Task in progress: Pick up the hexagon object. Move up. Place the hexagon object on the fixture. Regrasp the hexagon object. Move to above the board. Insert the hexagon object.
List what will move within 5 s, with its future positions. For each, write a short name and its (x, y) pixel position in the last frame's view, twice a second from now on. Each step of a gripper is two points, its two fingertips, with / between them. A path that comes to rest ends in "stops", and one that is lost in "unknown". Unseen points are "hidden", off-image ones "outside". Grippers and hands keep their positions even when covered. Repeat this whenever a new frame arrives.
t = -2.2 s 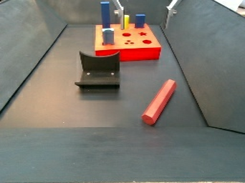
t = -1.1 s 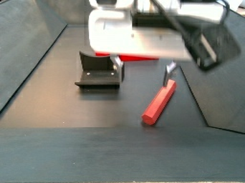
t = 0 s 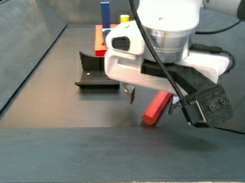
red hexagonal peg: (159, 102) (159, 102) (159, 102) (158, 103) (161, 102) (164, 94) (166, 85) (169, 73) (173, 57) (166, 39) (140, 26)
gripper: (133, 101)/(167, 110) (140, 105)/(172, 114) (147, 109)/(167, 114) (149, 110)/(163, 114) (152, 108)/(167, 112) (153, 100)/(168, 105) (155, 92)/(171, 96) (157, 80)/(174, 84) (161, 64)/(180, 69) (160, 46)/(180, 50) (131, 32)/(147, 33)

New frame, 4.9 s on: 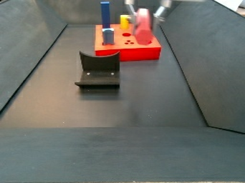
red hexagonal peg: (143, 26) (127, 23) (112, 19) (101, 17) (99, 17) (99, 31) (100, 49) (100, 55) (100, 56) stops
gripper: (134, 34)/(151, 35) (114, 27)/(129, 29) (98, 27)/(114, 28) (90, 25)/(106, 26) (90, 24)/(106, 23) (92, 32)/(107, 32) (94, 55)/(107, 55) (93, 70)/(105, 70) (84, 68)/(112, 67) (80, 49)/(111, 48) (76, 29)/(109, 27)

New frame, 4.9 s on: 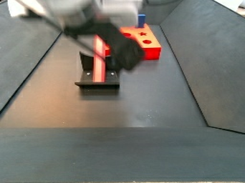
red hexagonal peg: (99, 57) (99, 57) (99, 57) (99, 57) (99, 57) (99, 57) (99, 57) (99, 57) (100, 56) (100, 56) (103, 43)
gripper: (77, 34)/(110, 33) (75, 1)/outside outside outside outside outside outside (81, 3)/(113, 0) (84, 28)/(114, 25) (87, 46)/(113, 44) (97, 38)/(109, 38)

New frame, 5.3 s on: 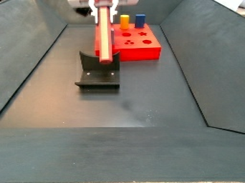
red hexagonal peg: (105, 34) (109, 11) (123, 2) hidden hidden hidden hidden (143, 5) (144, 12) (144, 16) (148, 16)
gripper: (99, 24)/(112, 24) outside outside outside outside outside outside outside outside (138, 2)/(149, 2) (143, 1)/(155, 3)

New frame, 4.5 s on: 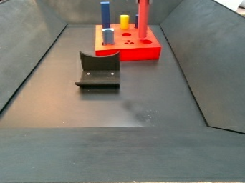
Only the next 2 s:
red hexagonal peg: (144, 16) (148, 16) (149, 19) (150, 21) (151, 21)
gripper: (138, 2)/(149, 2) (143, 1)/(155, 3) (144, 7)/(156, 8) (145, 8)/(156, 9) (145, 10)/(156, 11)

